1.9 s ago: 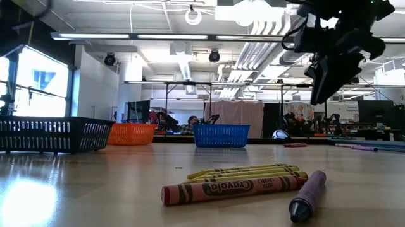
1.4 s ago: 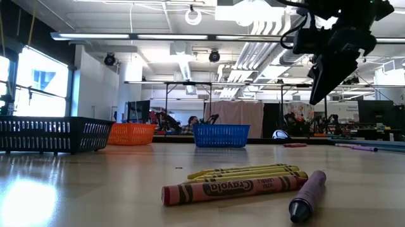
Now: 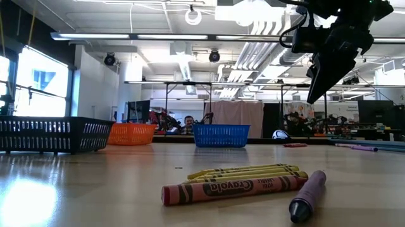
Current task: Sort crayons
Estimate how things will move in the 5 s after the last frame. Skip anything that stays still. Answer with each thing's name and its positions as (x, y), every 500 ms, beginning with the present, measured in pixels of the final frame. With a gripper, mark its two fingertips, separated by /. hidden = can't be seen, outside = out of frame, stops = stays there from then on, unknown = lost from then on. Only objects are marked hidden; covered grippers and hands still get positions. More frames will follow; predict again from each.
red crayon: hidden hidden (124, 81) (189, 54) (206, 87) (209, 101) hidden hidden hidden hidden hidden
robot's left gripper: outside outside (131, 82)/(131, 82) (192, 57)/(192, 57) (208, 90)/(208, 90) (214, 100)/(218, 99) (227, 60)/(226, 50) (67, 83)/(68, 68) outside outside outside
robot's right gripper: (312, 101)/(309, 104) (311, 100)/(308, 103) (285, 84)/(282, 87) (247, 52)/(248, 54) (246, 56)/(248, 58) (246, 56)/(248, 58) (252, 66)/(253, 67) (256, 72)/(257, 73) stops

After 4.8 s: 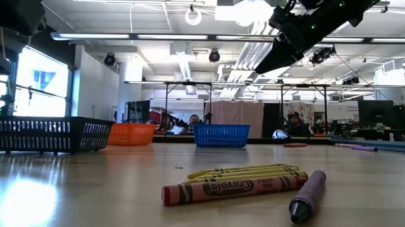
red crayon: hidden hidden hidden hidden hidden (23, 137) (169, 80) hidden hidden hidden hidden
robot's left gripper: outside outside outside outside outside (27, 141)/(27, 141) (195, 71)/(195, 71) (214, 78)/(214, 78) (216, 101)/(218, 101) (229, 84)/(232, 79) (183, 80)/(185, 65)

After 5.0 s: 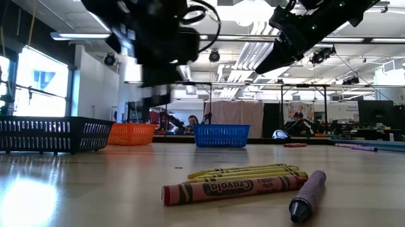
yellow crayon: hidden hidden hidden hidden hidden hidden (11, 119) (144, 35) (135, 73) (135, 91) (128, 105)
robot's left gripper: (183, 80)/(185, 65) outside outside outside outside outside outside (150, 33)/(150, 33) (138, 71)/(138, 71) (138, 91)/(138, 91) (130, 108)/(130, 108)
robot's right gripper: (257, 72)/(257, 73) (256, 79)/(256, 79) (250, 104)/(251, 104) (246, 101)/(247, 100) (246, 101)/(247, 100) (246, 101)/(247, 100) (246, 101)/(247, 100) (242, 97)/(243, 96) (241, 95)/(242, 94) (245, 100)/(247, 99) (250, 103)/(252, 102)

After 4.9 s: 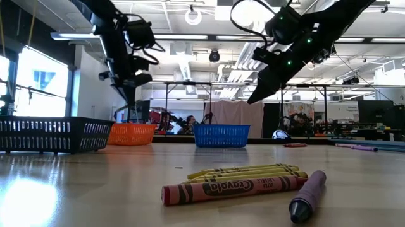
orange crayon: (292, 144) (292, 144) (292, 144) (292, 144) (292, 144) (292, 144) (292, 144) (292, 144) (291, 144) (287, 144) (282, 144)
robot's left gripper: (132, 104)/(132, 104) (129, 112)/(133, 112) (154, 105)/(157, 103) (177, 73)/(181, 69) (196, 20)/(199, 12) (189, 22)/(192, 14) (133, 45)/(135, 38) (117, 56)/(117, 50) (108, 60)/(107, 56) stops
robot's right gripper: (248, 102)/(251, 101) (255, 108)/(258, 106) (246, 89)/(250, 87) (249, 65)/(253, 65) (261, 69)/(265, 70) (277, 97)/(275, 98) (298, 124)/(293, 125) (300, 131)/(293, 132) (301, 138)/(294, 139) (300, 143)/(294, 144) (296, 144)/(294, 145)

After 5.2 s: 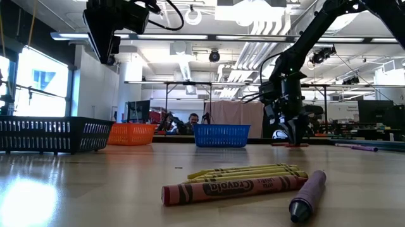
red crayon: (297, 145) (277, 115) (258, 84) (215, 35) (212, 50) hidden hidden hidden hidden hidden hidden
robot's left gripper: (105, 63)/(105, 59) (99, 63)/(98, 59) (120, 63)/(120, 61) (166, 45)/(169, 43) (183, 32)/(185, 29) (183, 27)/(185, 23) (169, 9)/(171, 5) (158, 2)/outside (155, 5)/(157, 1) (150, 5)/(152, 2) (151, 2)/outside
robot's right gripper: (296, 144)/(294, 145) (291, 141)/(291, 141) (262, 94)/(262, 94) (214, 31)/(214, 31) (209, 34)/(209, 35) (211, 92)/(211, 92) (218, 106)/(218, 107) (242, 104)/(244, 108) (279, 107)/(281, 109) (327, 132)/(331, 133) (357, 141)/(363, 141)

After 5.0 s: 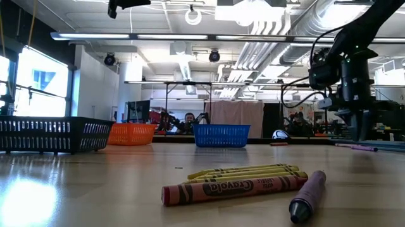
purple crayon: (364, 148) (364, 148) (363, 148) (344, 137) (277, 73) (230, 17) (203, 2) (184, 2) (179, 1) (177, 1) hidden
robot's left gripper: (151, 2)/outside (151, 3)/outside (151, 3)/outside outside (142, 4)/(143, 0) outside outside (175, 4)/outside (178, 8)/outside (179, 8)/outside (180, 1)/(180, 1)
robot's right gripper: (357, 141)/(363, 141) (358, 144)/(364, 144) (360, 153)/(365, 153) (352, 145)/(352, 145) (266, 77)/(266, 77) (234, 0)/(234, 1) outside outside outside stops

